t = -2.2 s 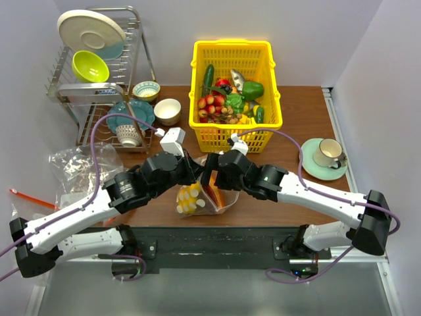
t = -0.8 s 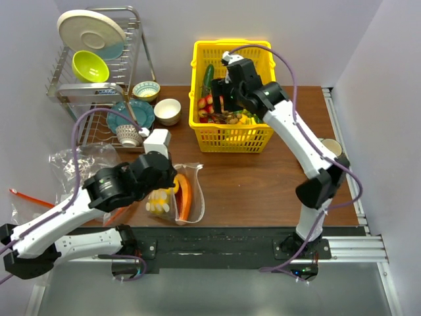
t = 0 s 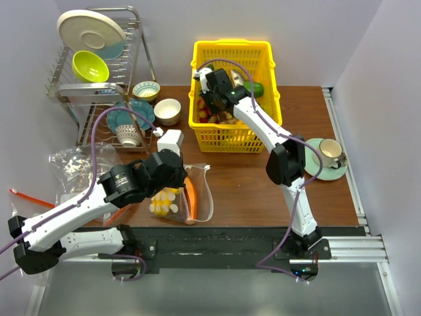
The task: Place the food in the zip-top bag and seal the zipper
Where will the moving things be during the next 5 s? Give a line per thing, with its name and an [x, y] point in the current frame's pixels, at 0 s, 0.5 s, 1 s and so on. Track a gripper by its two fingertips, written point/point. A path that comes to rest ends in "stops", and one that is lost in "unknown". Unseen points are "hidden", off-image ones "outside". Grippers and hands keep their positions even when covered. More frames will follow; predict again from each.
clear zip-top bag with white dots: [184, 195] [187, 194] [192, 192] [202, 192] [206, 192] [212, 193] [212, 194] [214, 191] [210, 189] [207, 190] [206, 191]
brown longan bunch: [224, 116] [237, 111] [236, 142] [232, 182] [227, 186] [224, 183] [222, 186] [223, 183] [219, 182] [217, 184] [216, 185]
orange papaya slice: [189, 199] [193, 199] [199, 198] [208, 196] [214, 197] [220, 199] [220, 200] [223, 198] [218, 198] [215, 199] [214, 200]
yellow fruit: [161, 205] [162, 205] [167, 204] [179, 203] [184, 202] [190, 202] [191, 200] [193, 203] [192, 196] [188, 197] [187, 197]
robot's left gripper: [186, 173]/[186, 173] [190, 172]/[190, 172] [197, 171]/[197, 171] [205, 168]/[205, 168] [211, 169]/[211, 169] [214, 168]/[214, 168] [213, 167]/[213, 167] [213, 165]/[213, 165] [210, 163]/[210, 163] [209, 166]/[209, 166] [210, 168]/[210, 168]
robot's right gripper: [211, 108]/[212, 108] [226, 88]/[226, 88] [228, 117]/[228, 117] [225, 159]/[225, 159] [224, 163]/[224, 163] [219, 162]/[219, 162] [222, 162]/[223, 162] [225, 161]/[233, 159] [232, 163]/[244, 158] [230, 168]/[247, 162] [223, 169]/[242, 159]

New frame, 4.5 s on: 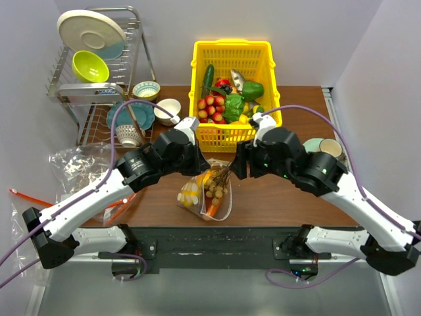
brown longan bunch: [217, 184] [216, 185] [216, 185] [216, 186] [216, 186] [218, 181] [220, 178] [220, 175] [219, 170] [214, 170] [211, 175]
orange papaya slice: [215, 199] [214, 200] [213, 201] [213, 201] [213, 201] [213, 200] [215, 199] [217, 197] [221, 191] [216, 190] [211, 193]
yellow fruit: [188, 197] [187, 197] [186, 197] [186, 197] [186, 197] [186, 196] [188, 198] [189, 199] [192, 201] [185, 199] [179, 200]
robot's right gripper: [231, 167]/[247, 161] [223, 168]/[243, 159] [224, 172]/[237, 164] [224, 176]/[238, 167] [222, 171]/[233, 164] [228, 170]/[228, 169] [236, 170]/[236, 170] [237, 162]/[238, 162] [231, 157]/[232, 157] [224, 170]/[224, 170] [221, 177]/[221, 177]

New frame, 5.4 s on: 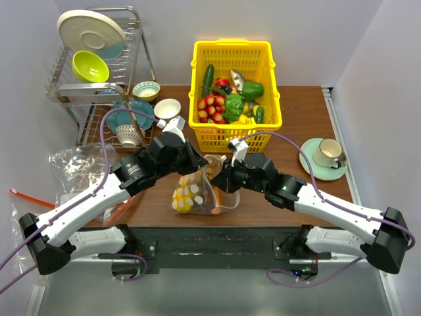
clear zip-top bag with white dots: [205, 186] [203, 186] [203, 186] [202, 186] [201, 186] [199, 187] [197, 188] [200, 187] [201, 187] [210, 179] [209, 176]
orange papaya slice: [214, 193] [211, 192] [212, 194] [211, 194] [210, 194] [209, 196] [206, 196] [210, 194] [211, 194] [220, 186] [220, 180]
yellow fruit: [183, 201] [183, 191] [183, 192] [181, 193] [179, 193] [178, 193] [174, 193] [178, 195] [178, 195] [204, 201] [216, 204]
robot's left gripper: [207, 162]/[207, 162] [206, 162]/[206, 162] [206, 161]/[206, 161] [206, 163]/[206, 163] [207, 165]/[207, 165] [206, 165]/[206, 165] [208, 168]/[208, 168] [207, 166]/[207, 166] [206, 166]/[206, 166] [204, 164]/[204, 164] [193, 165]/[193, 165]
robot's right gripper: [211, 182]/[212, 181] [199, 204]/[207, 196] [212, 192]/[222, 183] [208, 192]/[220, 188] [204, 198]/[212, 198] [209, 187]/[209, 187] [200, 194]/[202, 194] [207, 189]/[218, 187] [222, 195]/[233, 193] [225, 186]/[225, 186] [224, 171]/[224, 171]

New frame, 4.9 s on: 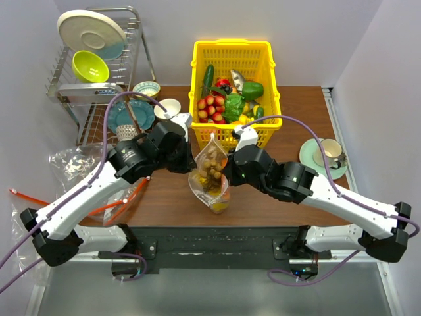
clear zip-top bag with white dots: [210, 175] [201, 182] [201, 182] [203, 182] [201, 183] [199, 183] stops
brown longan bunch: [211, 171] [196, 178] [197, 178] [199, 182] [196, 182] [195, 182] stops
orange papaya slice: [222, 180] [211, 185] [210, 185] [215, 188] [213, 188] [211, 188] stops
yellow fruit: [218, 203] [196, 208] [195, 208] [204, 210] [205, 210] [202, 211] [202, 211] [202, 211] [202, 211] [200, 212] [199, 213]
robot's left gripper: [196, 165]/[196, 165] [188, 168]/[188, 168] [190, 168]/[190, 168] [187, 172]/[192, 173] [185, 173]/[185, 173] [183, 175]/[183, 175] stops
robot's right gripper: [224, 170]/[224, 170] [221, 173]/[221, 173] [220, 173]/[220, 173] [216, 172]/[216, 172] [215, 172]/[215, 172] [212, 173]/[220, 170] [222, 167]/[231, 164] [231, 137]/[241, 136] [231, 114]/[241, 114] [210, 115]/[230, 114] [205, 128]/[224, 127]

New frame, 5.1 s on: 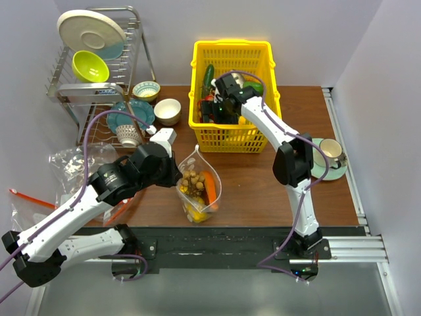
pink peach: hidden hidden [215, 107] [215, 146] [204, 174] [205, 171] [205, 172] [205, 174] [205, 174] [205, 174] [201, 176]
orange papaya slice: [210, 190] [210, 190] [210, 190] [210, 190] [212, 192] [212, 193] [210, 195] [209, 196] [209, 196] [210, 196] [204, 199]
yellow fruit: [199, 213] [199, 213] [199, 213] [198, 213] [196, 213] [195, 212] [192, 212] [190, 213] [189, 213] [191, 213] [183, 212]
robot's right gripper: [203, 132]/[222, 130] [203, 135]/[217, 134] [210, 108]/[225, 106] [215, 145]/[228, 139] [200, 181]/[211, 172] [201, 177]/[218, 167] [218, 179]/[231, 172] [222, 183]/[224, 181] [223, 182]/[223, 182] [223, 180]/[223, 180] [219, 176]/[222, 174]

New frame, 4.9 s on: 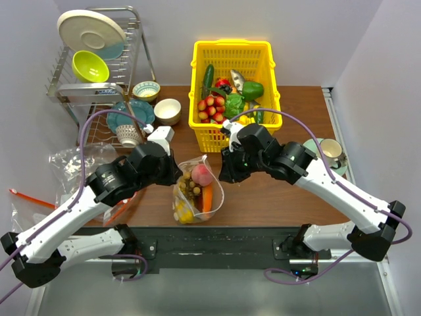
clear zip-top bag with white dots: [197, 190] [186, 195] [184, 196] [184, 196] [184, 196] [184, 196] [184, 196] [184, 195] [184, 194] [187, 194] [192, 193]
brown longan bunch: [189, 186] [182, 186] [181, 186] [181, 186] [181, 186] [181, 186] [180, 186] [180, 186] [180, 185] [182, 185] [184, 186]
pink peach: [202, 175] [197, 182] [196, 183] [196, 182] [196, 182] [196, 182] [195, 182] [195, 181] [195, 180] [197, 179] [202, 178]
red lychee bunch: [211, 108] [211, 108] [211, 108] [211, 108] [211, 108] [211, 108] [212, 110] [214, 107] [215, 103] [212, 120] [205, 157]
orange papaya slice: [206, 198] [193, 206] [191, 207] [191, 207] [190, 207] [190, 207] [189, 207] [190, 206] [190, 205] [194, 205] [200, 205]
yellow fruit: [185, 213] [169, 209] [166, 208] [166, 208] [166, 208] [166, 208] [165, 208] [165, 208] [165, 207] [168, 207] [175, 206]
robot's right gripper: [220, 177]/[223, 176] [217, 158]/[221, 156] [236, 114]/[241, 113] [228, 110]/[250, 108] [225, 118]/[246, 116] [217, 112]/[237, 111] [204, 112]/[222, 114] [205, 110]/[219, 111] [213, 81]/[228, 81] [201, 141]/[211, 136] [195, 196]/[199, 187]

